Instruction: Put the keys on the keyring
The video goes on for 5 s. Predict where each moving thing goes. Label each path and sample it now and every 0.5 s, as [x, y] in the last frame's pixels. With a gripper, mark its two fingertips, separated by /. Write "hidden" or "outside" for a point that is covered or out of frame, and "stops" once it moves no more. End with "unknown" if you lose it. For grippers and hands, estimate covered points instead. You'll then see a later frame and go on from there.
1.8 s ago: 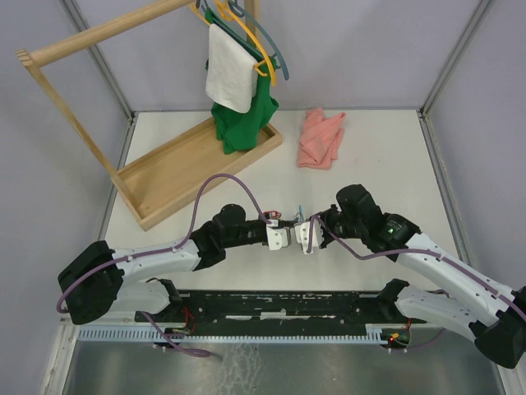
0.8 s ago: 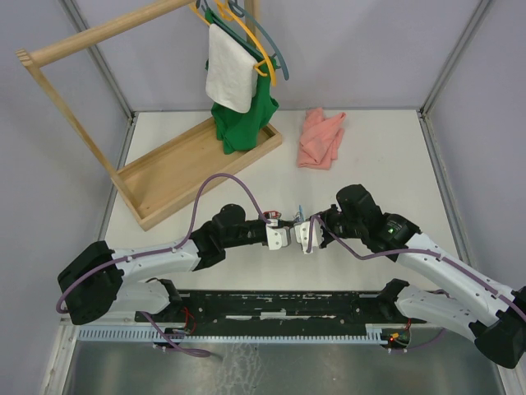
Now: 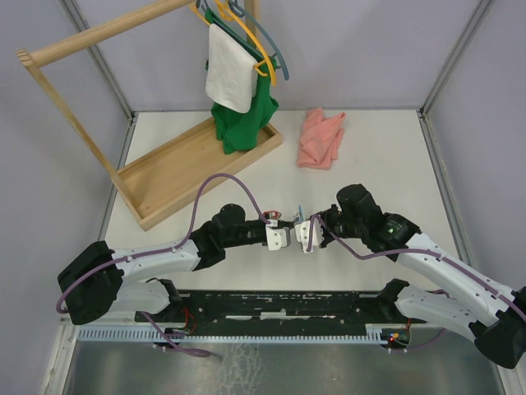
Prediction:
key with blue tag: [298, 218] [298, 218] [296, 219] [294, 220] [294, 224] [291, 231] [289, 235] [291, 229] [290, 226] [288, 223] [287, 221]
robot's left gripper: [297, 224]/[297, 224] [298, 224]/[298, 224] [298, 226]/[298, 226] [298, 227]/[298, 227] [299, 227]/[299, 227] [297, 230]/[297, 230] [295, 230]/[295, 230] [289, 229]/[289, 229] [290, 229]/[290, 230] [280, 224]/[282, 231] [280, 218]/[282, 226]
robot's right gripper: [306, 221]/[306, 221] [306, 221]/[306, 221] [306, 221]/[306, 221] [304, 223]/[304, 223] [303, 223]/[303, 223] [301, 226]/[301, 226] [299, 228]/[299, 228] [297, 228]/[297, 228] [291, 225]/[291, 225] [289, 220]/[289, 220] [289, 221]/[289, 221]

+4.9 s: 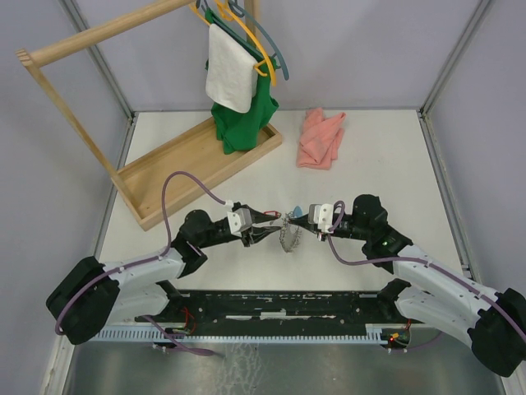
large metal keyring with blue handle: [291, 230] [290, 231] [284, 233] [288, 231] [284, 234] [280, 234] [278, 235] [280, 234] [280, 234] [287, 233] [287, 238]
key with blue tag: [287, 221] [287, 224] [287, 227] [286, 225] hidden hidden hidden [279, 230] [279, 226] [283, 226] [284, 230]
robot's left gripper: [278, 218]/[281, 226] [284, 216]/[286, 225] [287, 224]/[287, 224] [289, 220]/[289, 220] [279, 223]/[279, 223] [277, 225]/[277, 225] [278, 225]/[278, 225] [280, 224]/[280, 224] [276, 217]/[277, 224] [277, 212]/[278, 223] [282, 220]/[281, 232]
robot's right gripper: [289, 220]/[289, 220] [289, 223]/[289, 223] [289, 224]/[289, 224] [298, 221]/[299, 212] [291, 224]/[292, 214] [284, 224]/[285, 216] [282, 224]/[282, 219] [281, 225]/[281, 223] [283, 222]/[283, 222] [287, 223]/[287, 223] [289, 228]/[289, 228]

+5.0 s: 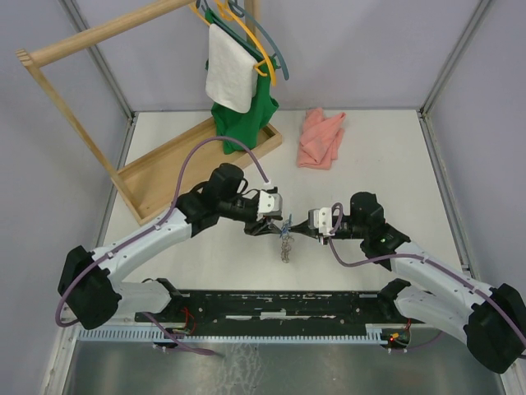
large metal keyring with blue handle: [287, 238] [286, 239] [287, 239] [290, 235] [293, 231] [294, 229] [293, 229] [293, 230] [292, 233] stops
key with blue tag: [284, 230] [284, 232] [284, 233] [287, 227] [289, 222] [290, 220] [290, 221] [290, 222] [291, 225] [290, 228] [287, 230]
robot's left gripper: [282, 220]/[281, 232] [285, 224]/[284, 231] [284, 229]/[284, 229] [287, 233]/[287, 234] [281, 222]/[282, 230] [281, 213]/[283, 222] [281, 212]/[283, 221] [283, 214]/[285, 223] [288, 217]/[289, 225] [291, 223]/[291, 223] [287, 222]/[287, 222]
robot's right gripper: [289, 229]/[289, 229] [289, 231]/[289, 231] [288, 229]/[288, 229] [289, 229]/[289, 229] [293, 219]/[293, 219] [294, 218]/[294, 218] [294, 219]/[294, 219] [294, 221]/[294, 221] [293, 223]/[293, 223] [293, 225]/[293, 225] [298, 224]/[299, 216]

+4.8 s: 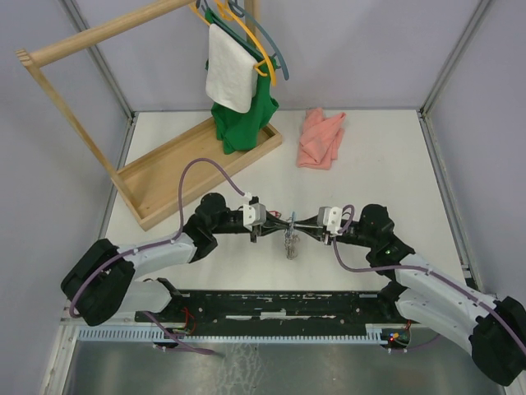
large metal keyring with blue handle: [291, 235] [288, 232] [285, 238] [285, 238] [287, 238] [287, 238] [291, 238] [297, 239] [282, 235] [279, 243] [280, 242]

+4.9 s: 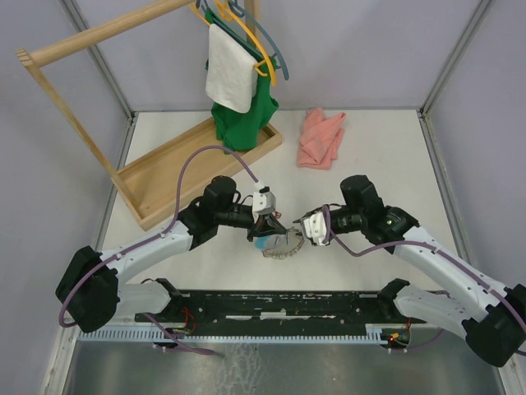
large metal keyring with blue handle: [279, 242] [280, 243] [282, 243] [291, 240] [291, 241] [297, 234] [331, 205] [347, 199] [344, 208] [338, 216] [340, 216]
key with blue tag: [286, 237] [286, 237] [287, 236] [288, 236] [290, 230] [294, 222] hidden hidden hidden [323, 219] [324, 220]
robot's left gripper: [286, 232]/[286, 232] [286, 232]/[286, 232] [285, 232]/[285, 232] [284, 232]/[284, 232] [287, 237]/[287, 237] [282, 225]/[286, 237] [229, 195]/[252, 208] [192, 195]/[221, 200] [186, 197]/[215, 202] [180, 199]/[208, 203] [171, 209]/[196, 212]
robot's right gripper: [296, 233]/[293, 223] [293, 233]/[291, 230] [293, 229]/[293, 229] [293, 228]/[293, 228] [291, 229]/[291, 229] [303, 219]/[303, 219] [340, 187]/[340, 187] [336, 192]/[336, 192] [323, 218]/[329, 210] [329, 210]/[355, 195] [363, 204]/[394, 200]

